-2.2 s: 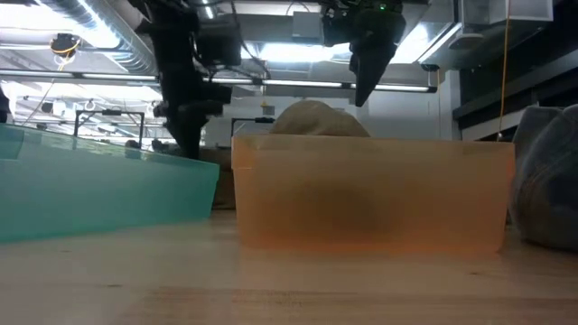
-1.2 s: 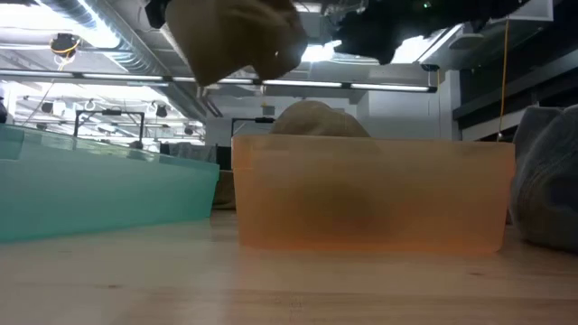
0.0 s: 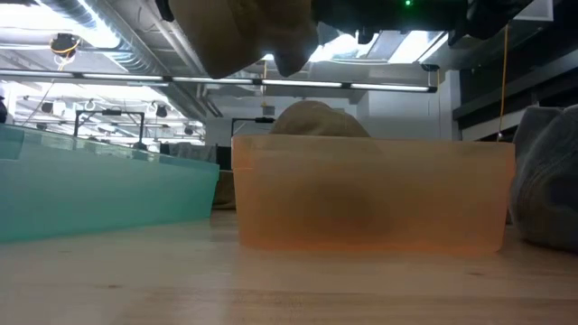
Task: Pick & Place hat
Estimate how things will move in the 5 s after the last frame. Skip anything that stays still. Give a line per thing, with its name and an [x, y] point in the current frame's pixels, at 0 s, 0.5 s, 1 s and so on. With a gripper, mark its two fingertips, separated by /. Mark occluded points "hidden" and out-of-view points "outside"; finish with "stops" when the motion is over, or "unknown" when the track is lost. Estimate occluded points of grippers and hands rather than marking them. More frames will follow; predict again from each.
tan baseball cap: [244, 25] [244, 22] [245, 17] [270, 45] [283, 38] [295, 21] [326, 7] [344, 2] [352, 4] [358, 6] [357, 13]
tan baseball cap: [330, 172] [330, 172] [330, 172] [333, 172] [338, 185] [343, 199] stops
robot's left gripper: outside outside outside outside outside [215, 7]/outside [212, 13]/outside stops
robot's right gripper: outside/[313, 10] outside outside outside outside outside outside outside outside outside outside

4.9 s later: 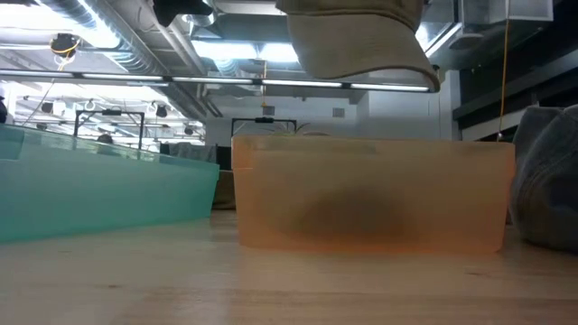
tan baseball cap: [357, 11] [357, 24] [333, 78] [335, 119] [340, 149] [344, 165] [346, 170] stops
robot's left gripper: [211, 13]/outside [211, 12]/outside [208, 16]/outside [203, 28]/[200, 13] [202, 33]/[200, 19] [203, 35]/[201, 21] [205, 44]/[206, 33] [211, 117]/[214, 118] [199, 154]/[204, 158] [192, 173]/[199, 180] [188, 187]/[191, 191]
robot's right gripper: outside outside outside [345, 2]/[345, 9] [348, 68]/[349, 73] [339, 96]/[340, 103] [350, 92]/[353, 108] [360, 103]/[365, 107] [358, 102]/[363, 107] [353, 101]/[359, 105] [352, 100]/[358, 105]

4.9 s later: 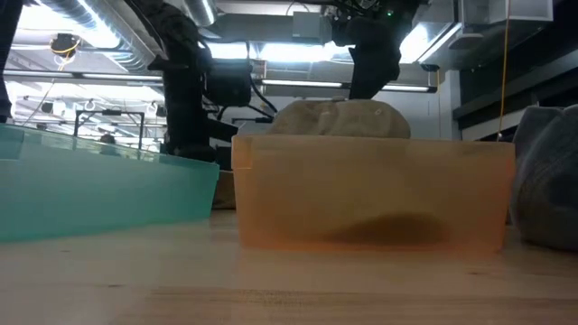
tan baseball cap: [212, 190] [210, 181] [204, 135] [215, 62] [224, 41] [238, 37] [239, 39] [238, 40] [243, 38] [255, 40] [291, 26]
robot's left gripper: [187, 187]/[191, 194] [191, 170]/[191, 170] [184, 112]/[185, 112] [184, 43]/[184, 42] [190, 17]/[190, 17] [209, 13]/[209, 12] [211, 15]/[211, 14] [201, 28]/[201, 27] [197, 19]/[197, 16] [202, 19]/[200, 1] outside
robot's right gripper: [352, 100]/[357, 105] [352, 100]/[357, 105] [343, 98]/[349, 101] [291, 72]/[299, 72] [286, 40]/[298, 42] [286, 28]/[298, 31] [285, 25]/[293, 28] [285, 20]/[286, 21] outside outside outside

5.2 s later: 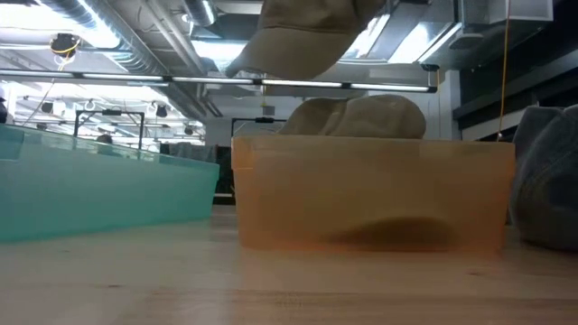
tan baseball cap: [305, 20] [289, 41] [274, 42] [265, 42] [226, 55] [207, 38] [207, 38] [226, 38] [224, 35] [209, 31] [204, 31]
robot's right gripper: outside outside outside outside outside outside outside/[253, 16] outside outside outside outside

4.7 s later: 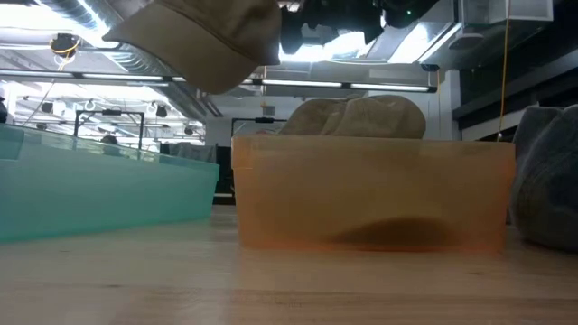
tan baseball cap: [203, 30] [205, 33] [213, 31] [231, 23] [249, 14] [257, 0] [327, 0] [325, 50] [329, 90] [339, 125] [338, 124]
robot's left gripper: outside outside outside outside outside [216, 6]/outside stops
robot's right gripper: outside/[250, 1] outside outside outside outside outside outside outside outside [342, 55]/[342, 57] [337, 68]/[336, 70]

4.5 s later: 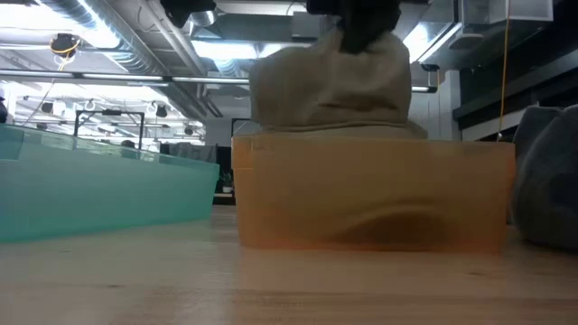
tan baseball cap: [339, 125] [338, 124] [338, 123] [339, 127] [341, 138] [344, 146] [345, 142] [347, 141] [350, 154] [345, 153] [345, 150]
robot's left gripper: [214, 7]/outside [214, 7]/outside [209, 16]/[202, 1] [208, 16]/[201, 2] [208, 16]/[201, 2] [208, 17]/[201, 2] [208, 17]/[201, 2] [210, 22]/[204, 9] stops
robot's right gripper: [342, 55]/[342, 57] [337, 68]/[336, 70] [340, 44]/[340, 47] [346, 68]/[347, 70] [341, 104]/[341, 106] [350, 112]/[350, 125] [346, 95]/[342, 110] [349, 90]/[344, 101] [361, 127]/[355, 136] [348, 122]/[343, 129] [349, 103]/[344, 112]

